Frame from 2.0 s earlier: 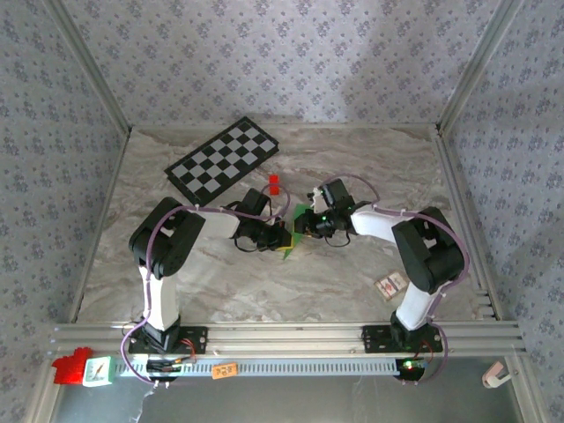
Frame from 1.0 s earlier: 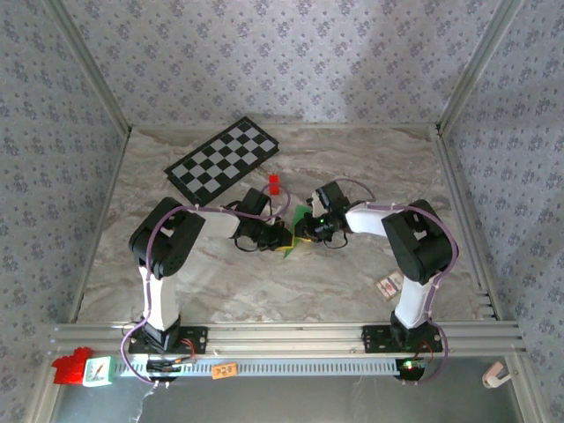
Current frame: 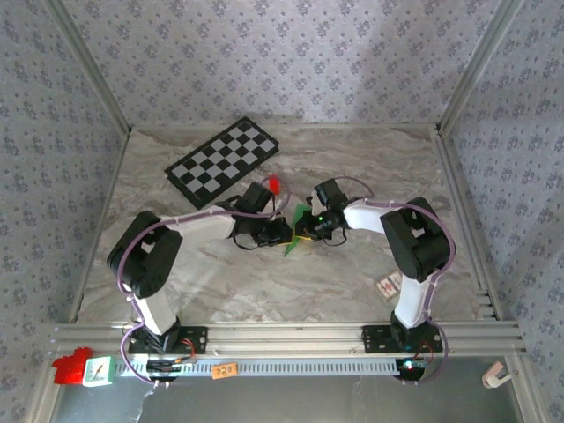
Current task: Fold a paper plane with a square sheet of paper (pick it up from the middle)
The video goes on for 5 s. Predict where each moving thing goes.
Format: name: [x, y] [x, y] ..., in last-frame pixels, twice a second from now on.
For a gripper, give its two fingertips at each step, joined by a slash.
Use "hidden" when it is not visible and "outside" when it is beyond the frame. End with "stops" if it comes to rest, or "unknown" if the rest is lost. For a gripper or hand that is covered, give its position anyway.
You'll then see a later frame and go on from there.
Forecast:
robot's left gripper: [290, 241]/[292, 241] [293, 246]/[294, 246] [293, 247]/[293, 247] [291, 249]/[291, 249] [289, 252]/[290, 252] [276, 267]/[276, 267] [286, 248]/[286, 248] [286, 252]/[286, 252] [286, 252]/[286, 252] [287, 246]/[289, 245] [290, 243]/[290, 242]

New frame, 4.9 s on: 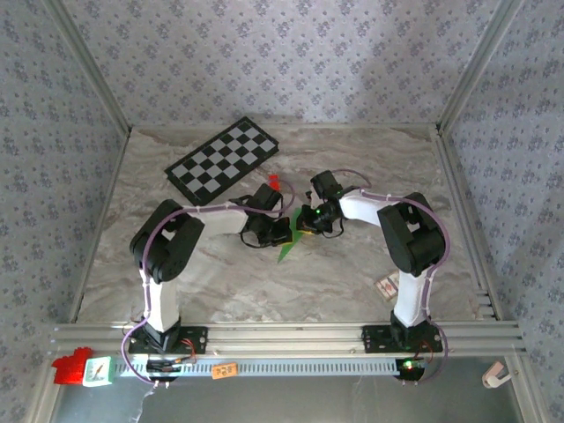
green paper plane: [296, 228] [296, 229] [297, 231] [296, 230] [296, 230] [296, 230] [296, 230] [296, 230] [292, 228] [269, 218] [262, 224]
robot's left gripper: [290, 242]/[290, 242] [289, 244]/[289, 244] [288, 245]/[289, 244] [270, 216]/[284, 210] [217, 228]/[243, 218] [208, 230]/[235, 219] [210, 231]/[236, 219] [211, 232]/[237, 221] [211, 232]/[238, 221] [197, 227]/[220, 209] [203, 233]/[220, 213]
robot's right gripper: [299, 229]/[302, 230] [308, 221]/[310, 222] [324, 207]/[327, 209] [315, 206]/[330, 211] [290, 219]/[312, 224] [294, 229]/[314, 233] [303, 231]/[316, 234] [304, 231]/[315, 235] [307, 231]/[310, 232] [289, 209]/[290, 209] [263, 215]/[264, 215]

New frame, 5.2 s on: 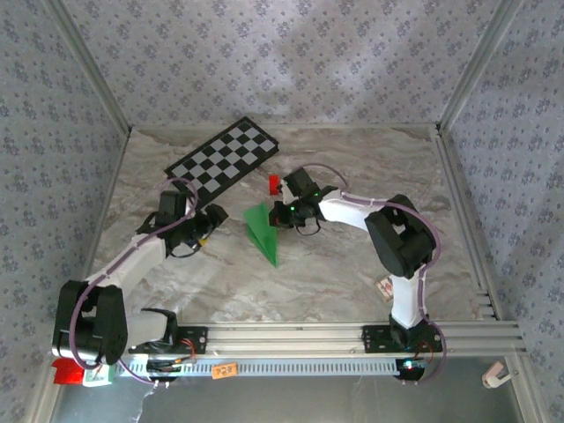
green paper plane: [263, 230] [275, 232] stops
robot's left gripper: [210, 235]/[225, 217] [238, 242]/[254, 228] [258, 233]/[266, 227] [263, 229]/[263, 229] [263, 228]/[263, 228] [261, 230]/[262, 230] [250, 234]/[256, 230] [262, 237]/[271, 232] [269, 245]/[279, 241] [273, 246]/[283, 243] [274, 244]/[282, 242]
robot's right gripper: [271, 223]/[271, 223] [282, 227]/[285, 228] [282, 229]/[285, 230] [281, 228]/[286, 230] [281, 228]/[287, 230] [287, 230]/[288, 231] stops

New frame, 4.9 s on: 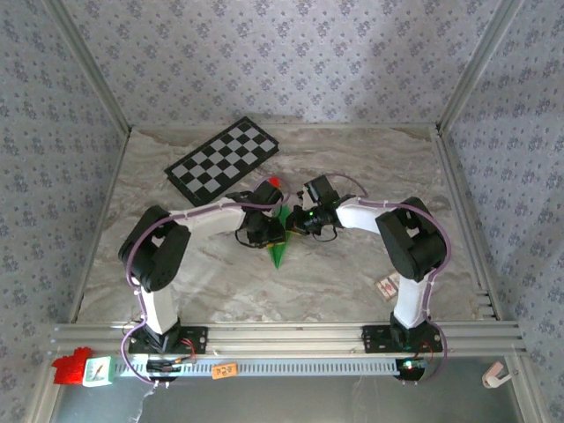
green paper plane: [278, 231] [277, 229] [279, 222] [282, 215] [285, 208] [298, 195] stops
robot's left gripper: [273, 244]/[281, 242] [272, 242]/[274, 241] [273, 227]/[275, 227] [270, 234]/[275, 233] [281, 216]/[282, 216] [295, 199]/[297, 199] [292, 200]/[296, 200] [288, 200]/[296, 199] [286, 202]/[296, 200] [290, 204]/[300, 201] [290, 205]/[301, 202]
robot's right gripper: [286, 228]/[287, 229] [291, 221]/[302, 226] [324, 207]/[342, 215] [329, 209]/[348, 218] [331, 207]/[354, 217] [338, 205]/[365, 215] stops

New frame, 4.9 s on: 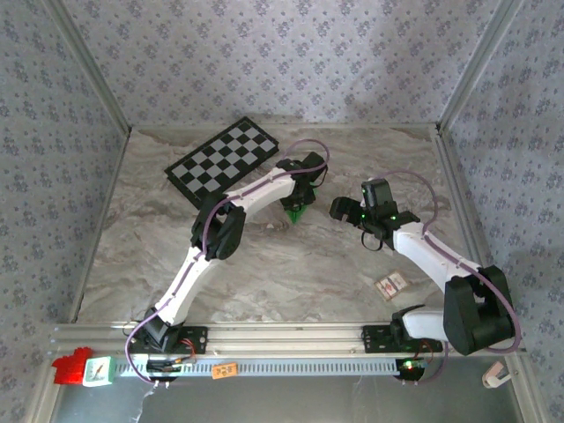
robot's left gripper: [290, 205]/[301, 202] [294, 205]/[306, 201] [294, 200]/[307, 197] [290, 201]/[303, 198] [288, 205]/[301, 203] [290, 204]/[305, 202] [284, 183]/[301, 180] [192, 175]/[224, 162] [134, 217]/[165, 203] [151, 211]/[183, 205] [164, 208]/[195, 207]
robot's right gripper: [336, 208]/[363, 218] [337, 208]/[363, 218] [337, 208]/[363, 218] [337, 208]/[363, 218] [337, 208]/[363, 218] [338, 208]/[363, 218] [344, 197]/[372, 208] [377, 170]/[408, 182] [398, 199]/[428, 211] [385, 201]/[416, 206] [376, 201]/[406, 202]

